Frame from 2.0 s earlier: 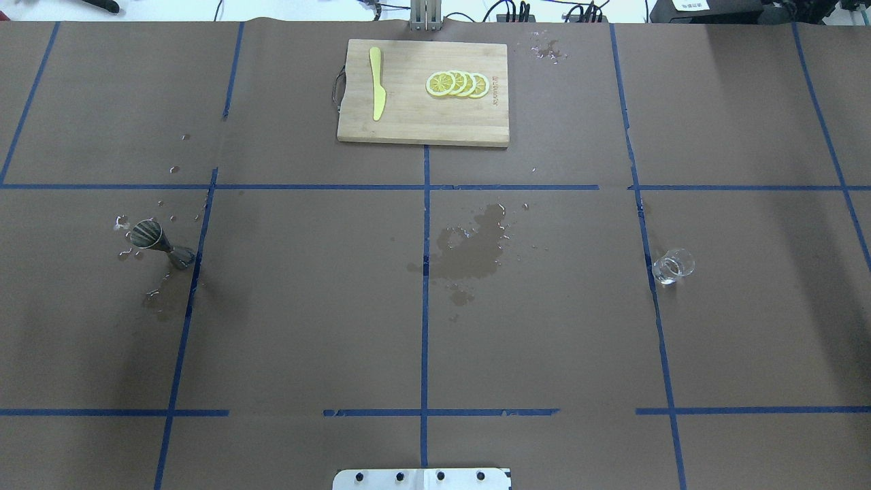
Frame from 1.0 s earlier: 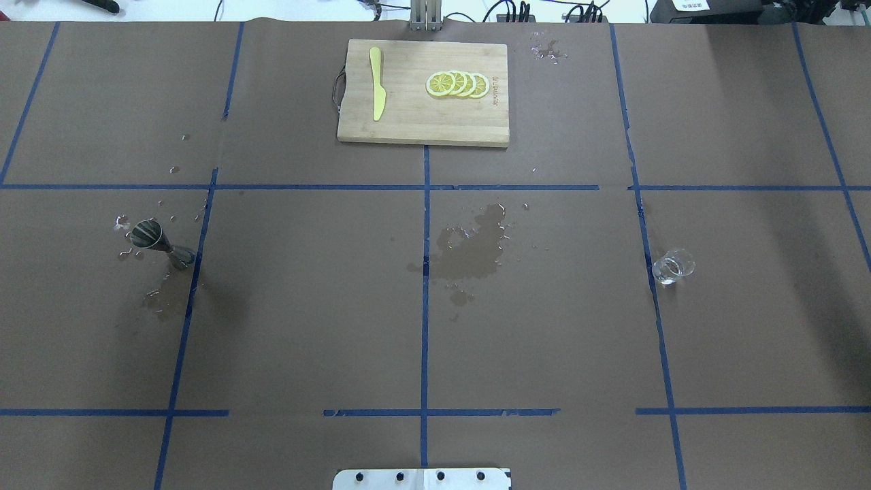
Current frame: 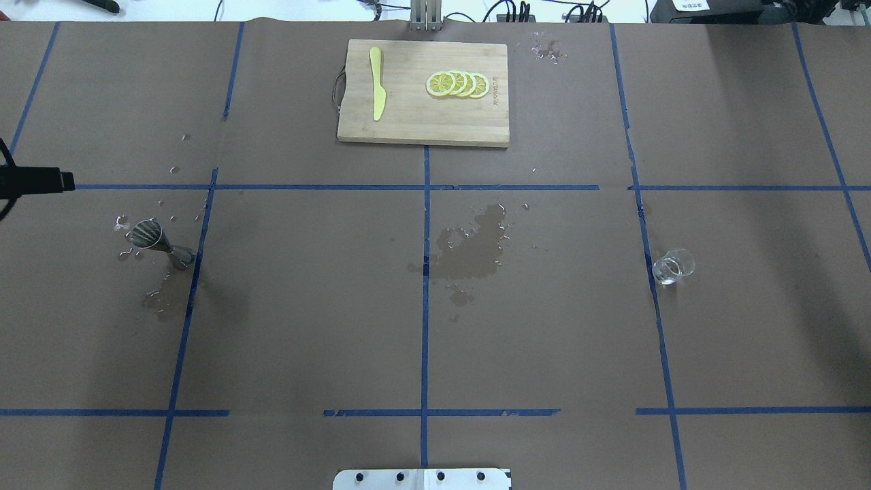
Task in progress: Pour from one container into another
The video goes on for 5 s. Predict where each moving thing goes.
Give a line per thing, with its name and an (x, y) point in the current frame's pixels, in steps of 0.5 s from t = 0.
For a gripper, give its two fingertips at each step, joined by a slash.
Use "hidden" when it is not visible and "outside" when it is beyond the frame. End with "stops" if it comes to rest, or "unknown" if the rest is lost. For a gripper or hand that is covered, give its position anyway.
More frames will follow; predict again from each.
steel double-cone jigger: (162, 244) (162, 244) (162, 244) (162, 244) (162, 244) (162, 244) (162, 244) (162, 244) (163, 243) (167, 230) (168, 205)
robot's left gripper: (6, 188)/(72, 185) (73, 252)/(133, 242) (111, 269)/(168, 260) (142, 262)/(196, 255) (152, 259)/(205, 253) (154, 257)/(204, 251) (154, 252)/(199, 247) (153, 247)/(195, 241) (157, 241)/(193, 236) (173, 231)/(184, 229) (176, 199)/(188, 198)
robot's right gripper: outside outside (845, 183)/outside (788, 206)/(852, 211) (768, 218)/(830, 222) (752, 227)/(815, 231) (744, 233)/(807, 236) (743, 234)/(805, 237) (742, 236)/(804, 239) (741, 236)/(803, 239) (730, 243)/(793, 244)

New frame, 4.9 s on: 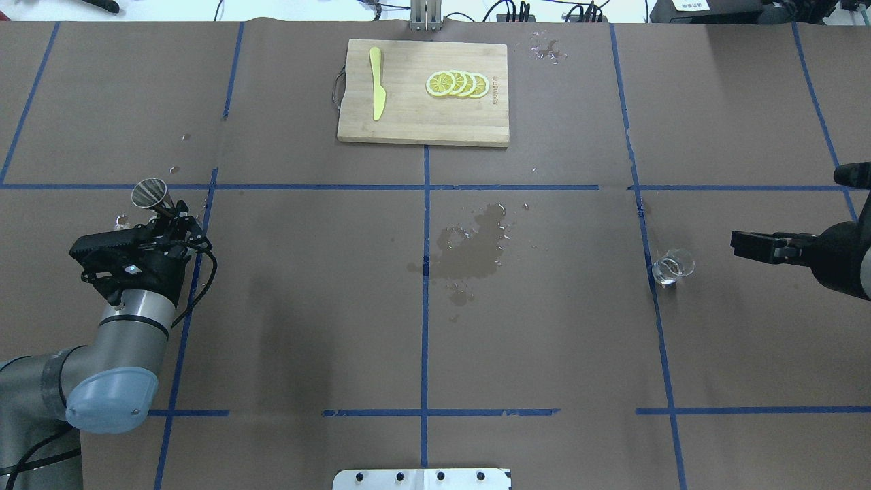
steel double-cone jigger: (165, 208) (180, 191) (216, 184) (252, 185) (260, 187) (260, 189) (260, 191) (260, 193) (261, 194) (280, 195) (308, 199)
small clear glass beaker: (674, 267) (674, 267) (674, 267) (674, 267) (674, 267) (674, 267) (674, 267) (674, 267) (669, 264) (665, 241) (655, 214)
robot's left gripper: (174, 206)/(187, 204) (190, 185)/(203, 184) (222, 177)/(235, 179) (265, 185)/(278, 188) (270, 188)/(282, 190) (269, 189)/(281, 192) (268, 191)/(281, 194) (267, 193)/(280, 196) (268, 194)/(280, 197) (272, 194)/(284, 196) (316, 200)/(327, 203)
robot's right gripper: (734, 239)/(797, 241) (713, 262)/(774, 260) (694, 261)/(748, 259) (661, 269)/(712, 265) (647, 274)/(696, 269) (639, 273)/(685, 268) (644, 264)/(689, 259) (644, 261)/(687, 257) (647, 257)/(674, 254) (646, 238)/(673, 235) (634, 210)/(663, 201)

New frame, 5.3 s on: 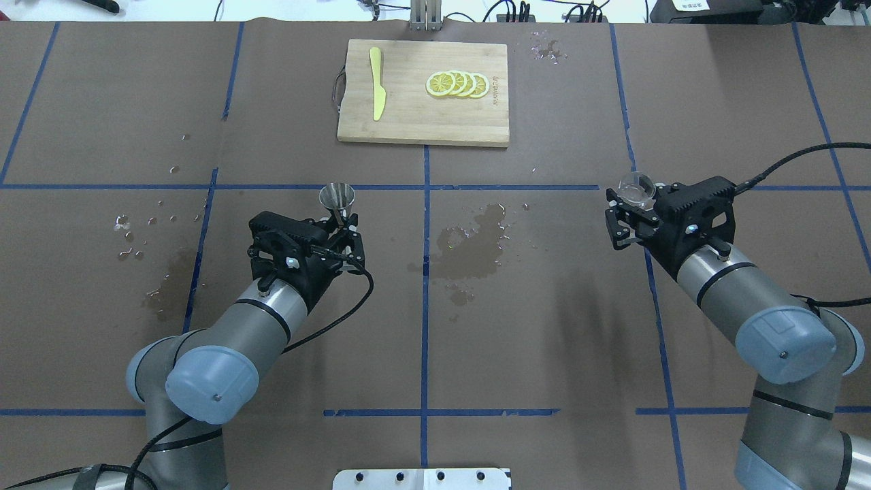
steel double-cone jigger: (340, 214) (375, 227) (413, 240) (432, 244) (443, 242) (463, 238) (470, 237) (478, 235) stops
small clear glass beaker: (634, 192) (603, 177) (571, 163) (539, 162) (519, 174) (509, 185) (506, 182) (508, 176) (507, 170) stops
robot's left gripper: (346, 214)/(358, 218) (381, 229)/(393, 234) (418, 246)/(429, 253) (434, 247)/(444, 254) (449, 246)/(459, 253) (467, 244)/(478, 250) (474, 243)/(485, 250) stops
robot's right gripper: (610, 193)/(638, 182) (578, 178)/(605, 165) (550, 166)/(578, 148) (524, 167)/(550, 143) (506, 185)/(530, 159) (500, 191)/(522, 164) (501, 185)/(521, 157) (499, 183)/(515, 153) (503, 173)/(515, 142) (499, 176)/(509, 145) (502, 173)/(508, 142)

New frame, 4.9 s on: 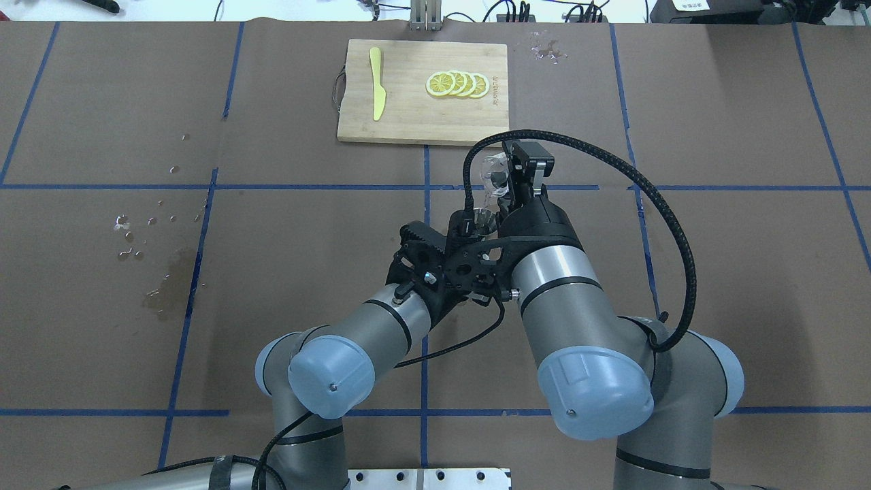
steel double-cone jigger: (478, 235) (478, 235) (478, 235) (478, 235) (478, 235) (477, 235) (475, 235) (470, 235) (466, 234) (429, 206) (385, 178)
small clear glass beaker: (502, 171) (505, 165) (508, 166) (502, 166) (495, 166) (495, 160) (500, 151) (517, 141) (533, 131) (570, 134) (616, 144)
robot's left gripper: (480, 241)/(491, 248) (480, 241)/(491, 248) (480, 241)/(491, 248) (480, 241)/(491, 248) (480, 241)/(491, 248) (480, 242)/(491, 248) (480, 241)/(491, 247) (476, 241)/(487, 247) (470, 237)/(481, 243) (444, 205)/(455, 211) (394, 177)/(405, 183)
robot's right gripper: (501, 175)/(508, 144) (504, 167)/(509, 136) (506, 164)/(510, 133) (501, 169)/(504, 138) (495, 170)/(497, 140) (493, 166)/(495, 135) (491, 155)/(499, 122) (493, 146)/(510, 113) (526, 124)/(557, 93) (556, 119)/(594, 95) (590, 146)/(627, 131)

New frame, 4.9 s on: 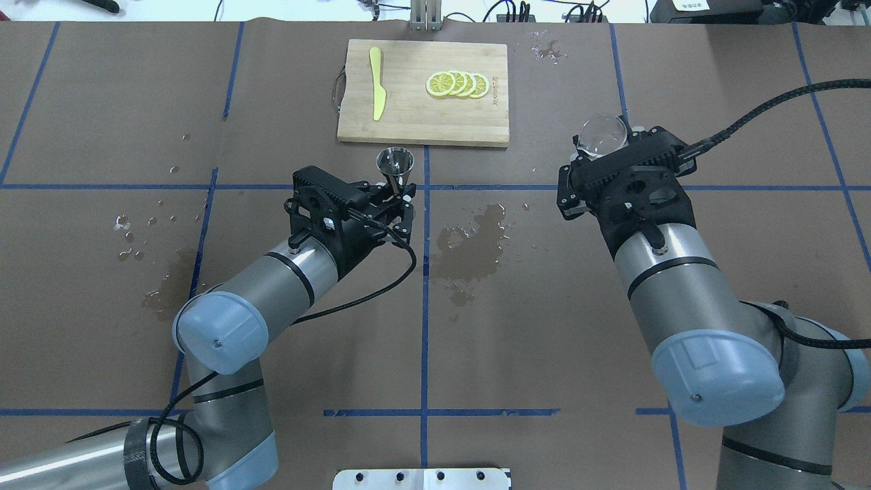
steel double-cone jigger: (396, 181) (342, 165) (295, 157) (220, 162) (144, 168) (124, 202) (135, 225) (144, 234) (153, 241) (161, 248) (163, 255)
small clear glass beaker: (602, 139) (668, 162) (701, 162) (711, 170) (721, 177) (725, 176) (724, 179) (721, 185) (718, 192) (714, 199) (714, 200)
robot's left gripper: (404, 182)/(415, 188) (347, 163)/(358, 168) (273, 151)/(285, 155) (196, 163)/(209, 165) (150, 169)/(162, 169) (135, 197)/(148, 196) (147, 222)/(159, 222) (155, 234)/(167, 234) (165, 239)/(177, 240) (170, 242)/(182, 242) (165, 242)/(186, 242)
robot's right gripper: (579, 139)/(617, 122) (644, 167)/(680, 159) (676, 156)/(708, 162) (676, 166)/(704, 173) (692, 176)/(719, 179) (697, 171)/(724, 174) (697, 173)/(724, 176) (689, 186)/(716, 188) stops

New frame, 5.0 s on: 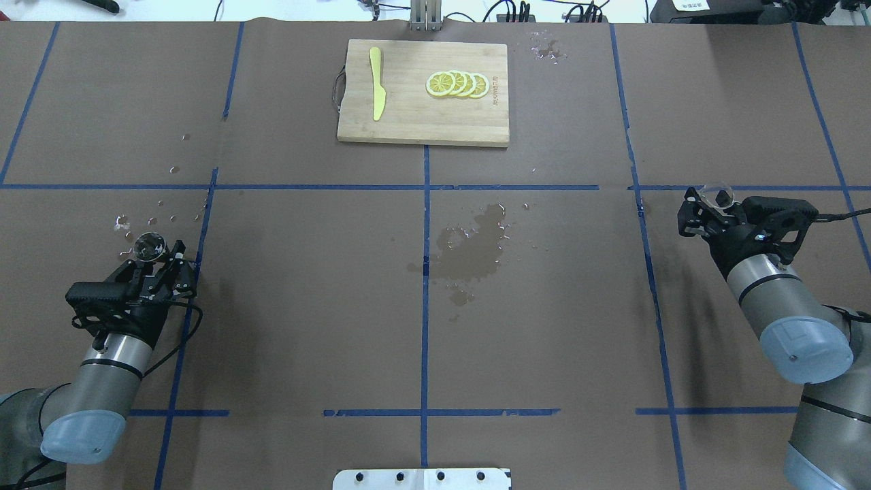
small clear glass beaker: (714, 200) (713, 202) (709, 207) (709, 211) (707, 219) (693, 241) (683, 258) (683, 264) stops
robot's left gripper: (165, 242)/(187, 242) (160, 245)/(196, 246) (152, 255)/(203, 259) (145, 272)/(195, 279) (145, 290)/(194, 300) (136, 300)/(186, 312) (135, 305)/(186, 318) stops
robot's right gripper: (689, 192)/(716, 194) (686, 196)/(713, 198) (684, 199)/(711, 201) (684, 203)/(711, 205) (683, 212)/(710, 214) (667, 235)/(694, 236) (660, 248)/(687, 248) (651, 253)/(697, 253) stops

